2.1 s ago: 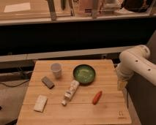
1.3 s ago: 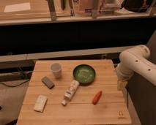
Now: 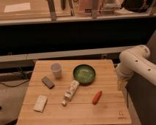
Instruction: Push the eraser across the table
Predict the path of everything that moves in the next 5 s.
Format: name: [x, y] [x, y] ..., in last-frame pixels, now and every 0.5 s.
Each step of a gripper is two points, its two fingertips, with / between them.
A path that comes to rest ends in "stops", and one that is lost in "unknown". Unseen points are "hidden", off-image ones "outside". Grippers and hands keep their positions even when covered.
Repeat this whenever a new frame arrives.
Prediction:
robot's right gripper: [120, 90]/[116, 72] [120, 90]/[116, 72] [120, 90]/[116, 72] [120, 90]/[116, 72] [120, 90]/[116, 72] [120, 90]/[116, 72] [120, 90]/[116, 72] [120, 90]/[115, 73] [111, 89]/[105, 72] [103, 88]/[97, 71] [97, 86]/[90, 70]

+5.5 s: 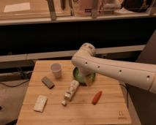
robot's right gripper: [89, 86]/[82, 70] [82, 85]/[74, 70] [79, 84]/[71, 70] [79, 85]/[70, 71] [78, 85]/[69, 72] [77, 86]/[68, 73] [77, 86]/[67, 74] [76, 87]/[66, 74] [75, 87]/[65, 75] [74, 87]/[65, 76] [73, 86]/[66, 79]

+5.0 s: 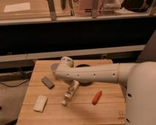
robot's right gripper: [73, 86]/[66, 79] [71, 84]/[69, 81] [71, 82]/[70, 81] [71, 82]/[70, 81] [72, 81]/[71, 81] [72, 81]/[71, 80] [72, 81]/[71, 80] [72, 81]/[71, 80] [74, 82]/[69, 79] [78, 84]/[65, 77] [75, 84]/[65, 79]

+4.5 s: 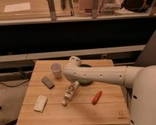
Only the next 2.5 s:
robot's right gripper: [78, 84]/[65, 77] [75, 84]/[65, 79] [69, 83]/[67, 82] [66, 84]/[65, 84] [64, 85]/[63, 84] [63, 85]/[62, 85]

